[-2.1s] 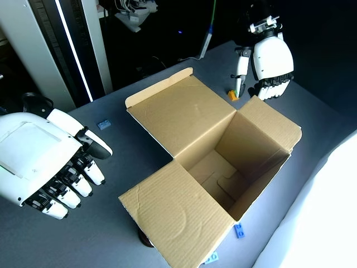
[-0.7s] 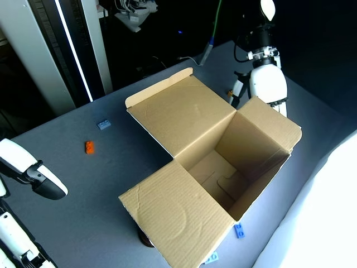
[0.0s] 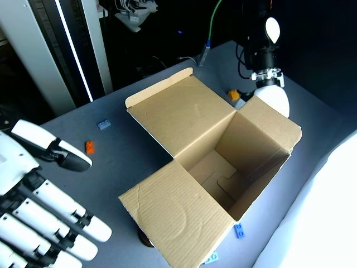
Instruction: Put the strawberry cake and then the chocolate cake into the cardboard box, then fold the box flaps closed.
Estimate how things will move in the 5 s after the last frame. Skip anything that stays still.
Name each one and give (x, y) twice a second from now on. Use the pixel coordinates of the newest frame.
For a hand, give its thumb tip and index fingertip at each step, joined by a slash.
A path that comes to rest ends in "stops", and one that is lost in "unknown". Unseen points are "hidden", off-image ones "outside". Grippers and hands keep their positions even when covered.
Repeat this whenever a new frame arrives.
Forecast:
strawberry cake: hidden hidden hidden hidden hidden (285, 110) (301, 103) (316, 93) (311, 87) (280, 95) (257, 111)
left robot hand: (90, 165)/(109, 236) (94, 159)/(115, 227) (94, 159)/(115, 226) (94, 159)/(115, 226) (95, 156)/(117, 224) (95, 156)/(118, 224) (95, 156)/(118, 224) (96, 155)/(119, 223) (96, 156)/(118, 223) (96, 156)/(117, 225) (97, 156)/(117, 226)
right robot hand: (235, 118)/(255, 137) (238, 123)/(254, 140) (240, 125)/(251, 140) (241, 125)/(250, 139) (247, 117)/(261, 134) (266, 110)/(283, 126) (283, 108)/(302, 118) (293, 103)/(315, 112) (286, 99)/(309, 109) (259, 105)/(276, 117) (242, 117)/(250, 131)

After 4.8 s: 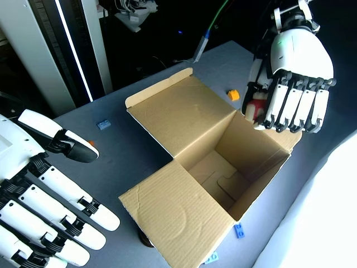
strawberry cake: (259, 107) (255, 117) (250, 126) (240, 151) (226, 181) (224, 187) stops
left robot hand: (97, 156)/(118, 226) (97, 156)/(117, 226) (97, 156)/(116, 227) (97, 156)/(117, 226) (98, 155)/(118, 226) (91, 172)/(104, 253) (93, 174)/(115, 245) (111, 183)/(138, 240) (130, 193)/(160, 238) (144, 205)/(170, 239) (149, 210)/(170, 239)
right robot hand: (245, 114)/(255, 127) (238, 121)/(242, 136) (231, 128)/(228, 146) (222, 138)/(219, 172) (220, 140)/(224, 182) (242, 135)/(269, 181) (268, 119)/(322, 163) (272, 105)/(323, 143) (272, 91)/(318, 124) (263, 83)/(303, 115) (256, 83)/(293, 115)

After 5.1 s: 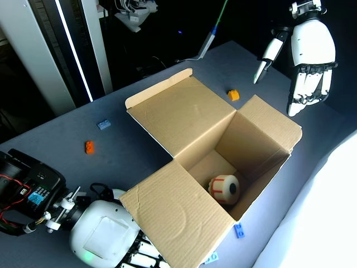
chocolate cake: hidden hidden hidden (126, 241) (113, 259) (114, 266) (147, 215) (170, 176) hidden hidden hidden
left robot hand: (150, 211)/(170, 239) (150, 213)/(168, 240) (151, 215)/(165, 241) (132, 223)/(146, 252) (114, 243)/(126, 265) (116, 250)/(132, 267) (143, 199)/(172, 227) (175, 151)/(210, 182) (200, 136)/(229, 159) (219, 128)/(244, 149) (230, 132)/(254, 151)
right robot hand: (255, 83)/(291, 115) (255, 82)/(289, 114) (254, 81)/(287, 114) (251, 78)/(283, 113) (247, 77)/(279, 113) (246, 76)/(275, 111) (244, 75)/(273, 110) (242, 74)/(271, 110) stops

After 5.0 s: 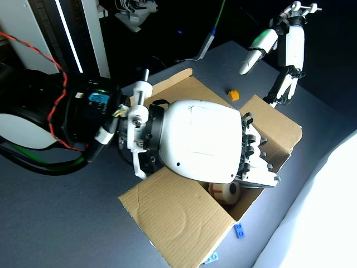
left robot hand: (230, 132)/(254, 151) (230, 138)/(257, 154) (233, 130)/(281, 151) (221, 124)/(278, 151) (199, 119)/(257, 152) (172, 131)/(247, 185) (139, 161)/(208, 237) (109, 197)/(156, 264) (82, 217)/(111, 267) (86, 202)/(123, 258) (110, 184)/(147, 226)
right robot hand: (241, 73)/(269, 109) (243, 74)/(271, 109) (245, 73)/(272, 110) (249, 69)/(276, 109) (254, 63)/(282, 108) (247, 54)/(272, 112) (224, 50)/(241, 115) (215, 63)/(230, 125) (205, 78)/(219, 135) (212, 75)/(223, 135) (234, 61)/(244, 128)

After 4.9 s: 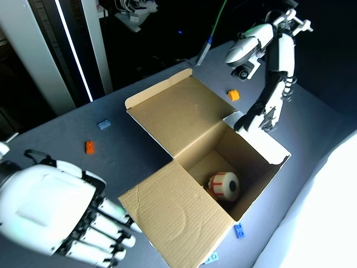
cardboard box: (208, 167) (208, 167) (210, 164) (212, 157) (212, 155) stops
left robot hand: (105, 186)/(144, 229) (128, 176)/(161, 215) (145, 165)/(180, 206) (155, 157)/(199, 198) (159, 148)/(215, 183) (170, 139)/(225, 167) (176, 133)/(230, 161) (181, 131)/(229, 164) (186, 129)/(232, 164) (175, 146)/(222, 191) (143, 192)/(184, 263)
right robot hand: (228, 61)/(237, 130) (256, 59)/(267, 121) (263, 64)/(265, 112) (246, 69)/(248, 107) (234, 68)/(235, 104) (221, 63)/(224, 101) (214, 59)/(215, 98) (213, 58)/(214, 98) (212, 57)/(213, 97) (206, 54)/(209, 94) (190, 48)/(199, 88)

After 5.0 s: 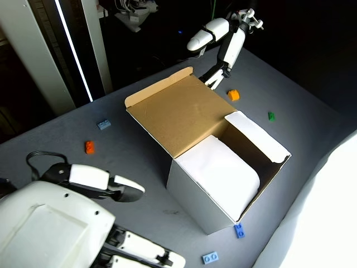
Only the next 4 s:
cardboard box: (212, 154) (213, 148) (220, 147) (228, 156) (232, 169) stops
left robot hand: (143, 192)/(184, 263) (127, 192)/(157, 265) (127, 189)/(157, 263) (126, 190)/(157, 263) (123, 191)/(153, 264) (123, 192)/(153, 264) (125, 190)/(155, 264) stops
right robot hand: (190, 48)/(199, 88) (190, 37)/(208, 82) (213, 31)/(228, 88) (227, 27)/(243, 86) (233, 36)/(245, 109) (225, 65)/(244, 136) (220, 94)/(240, 155) (221, 97)/(238, 155) (234, 62)/(256, 126)

